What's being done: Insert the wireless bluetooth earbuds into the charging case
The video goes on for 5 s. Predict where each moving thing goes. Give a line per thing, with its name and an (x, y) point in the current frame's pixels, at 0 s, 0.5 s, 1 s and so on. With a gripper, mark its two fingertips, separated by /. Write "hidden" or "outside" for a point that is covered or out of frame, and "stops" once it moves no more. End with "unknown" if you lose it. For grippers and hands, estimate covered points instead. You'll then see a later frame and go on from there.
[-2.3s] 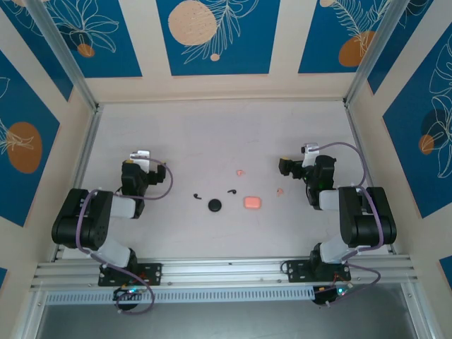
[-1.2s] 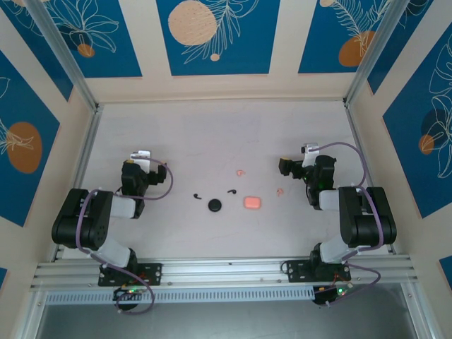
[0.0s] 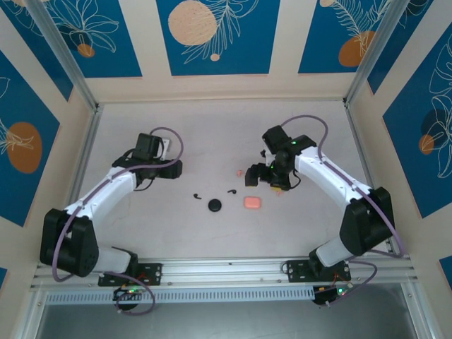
pink charging case: (252, 203) (252, 203) (252, 203) (252, 194) (246, 175) (238, 169) (232, 168) (231, 169) (233, 170) (236, 172) (238, 176)
robot's left gripper: (161, 166)/(178, 168) (172, 180)/(189, 183) (172, 180)/(189, 183) (179, 178)/(193, 180) (206, 172)/(214, 180) (222, 168)/(228, 178) (226, 167)/(231, 176) (228, 166)/(232, 173) (229, 169)/(231, 172) (234, 175)/(235, 178) (238, 180)/(238, 183)
robot's right gripper: (250, 186)/(272, 188) (246, 200)/(266, 203) (244, 203)/(262, 204) (245, 199)/(259, 199) (239, 167)/(249, 171) (233, 165)/(240, 169) (227, 165)/(234, 168) (225, 166)/(232, 168) (225, 166)/(235, 169) (251, 163)/(260, 157) (252, 181)/(252, 167)

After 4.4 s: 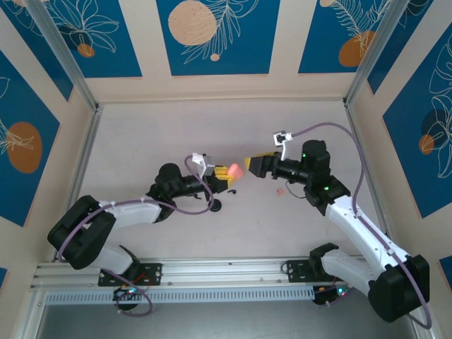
pink charging case: (235, 172) (238, 176) (240, 179) (242, 180) (237, 185) (232, 188) (232, 187) (236, 184) (235, 186) stops
robot's left gripper: (233, 173)/(234, 177) (237, 179)/(238, 182) (238, 180)/(238, 183) (236, 175)/(236, 184) (228, 177)/(230, 192) (228, 184)/(229, 193) (229, 187)/(229, 191) (231, 184)/(231, 188) (231, 182)/(231, 192) (230, 187)/(231, 192) (230, 186)/(230, 190)
robot's right gripper: (245, 160)/(255, 157) (254, 179)/(255, 165) (244, 183)/(242, 172) (242, 180)/(242, 177) (239, 185)/(238, 182) (234, 190)/(233, 186) (236, 192)/(234, 180) (241, 192)/(239, 181) (239, 191)/(239, 186) (238, 191)/(237, 185) (241, 185)/(241, 175)

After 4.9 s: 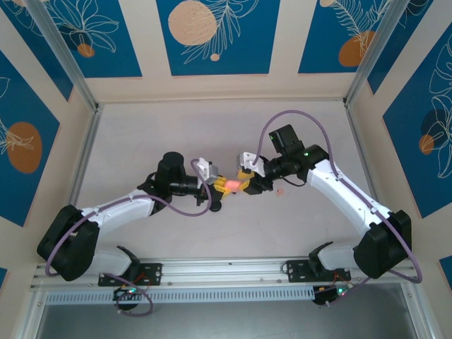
pink charging case: (233, 186) (226, 181) (218, 176) (209, 174) (205, 176) (205, 177) (205, 176) (209, 172) (219, 167) (224, 162) (223, 160)
pink earbud: hidden hidden (240, 172) (240, 172) hidden hidden hidden hidden (242, 156) (232, 157) (223, 157)
robot's left gripper: (230, 187)/(230, 191) (229, 186)/(230, 189) (216, 181)/(218, 184) (204, 179)/(206, 181) (202, 181)/(204, 183) (201, 181)/(203, 183) (201, 182)/(204, 184) (206, 177)/(208, 179) (218, 173)/(219, 175) (223, 166)/(225, 169) (224, 164)/(225, 167)
robot's right gripper: (240, 188)/(239, 178) (245, 171)/(247, 162) (244, 162)/(249, 157) (240, 171)/(243, 164) (239, 174)/(239, 166) (240, 178)/(239, 170) (239, 174)/(239, 170) (239, 168)/(240, 164) (244, 163)/(245, 160) (229, 161)/(229, 157) (221, 160)/(222, 156)

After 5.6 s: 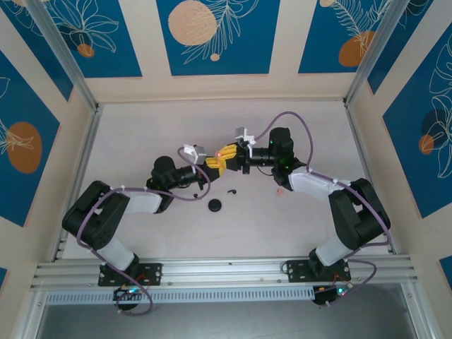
robot's right gripper: (218, 159)/(218, 155) (220, 160)/(220, 156) (224, 162)/(225, 157) (226, 161)/(227, 157) (227, 159)/(228, 156) (228, 159)/(228, 156) (226, 159)/(226, 157) (221, 162)/(221, 160) (219, 161)/(219, 159) (218, 161)/(220, 157) (218, 158)/(221, 154)

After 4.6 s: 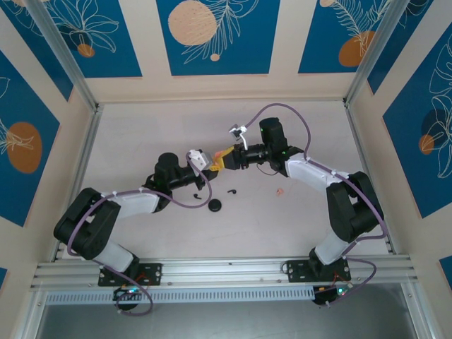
robot's right gripper: (218, 161)/(220, 157) (218, 156)/(222, 152) (222, 142)/(228, 143) (215, 154)/(222, 157) (213, 154)/(219, 156) (213, 155)/(218, 157) (215, 157)/(219, 158) (219, 157)/(223, 158) (219, 159)/(223, 159) (223, 160)/(227, 160) (225, 157)/(229, 157)

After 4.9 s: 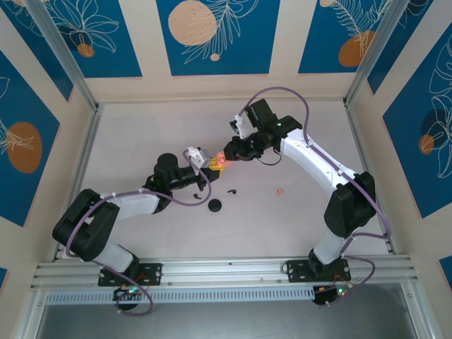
pink earbud: (280, 191) (280, 191) (280, 191) (280, 191) (279, 189) (278, 186) (277, 182) hidden hidden hidden hidden
robot's right gripper: (225, 158)/(229, 158) (231, 152)/(236, 152) (260, 160)/(267, 163) (274, 188)/(283, 192) (277, 188)/(285, 191) (276, 190)/(283, 193) (276, 189)/(281, 191) (255, 159)/(259, 160) (238, 154)/(243, 154) (234, 152)/(238, 152) (232, 155)/(236, 155)

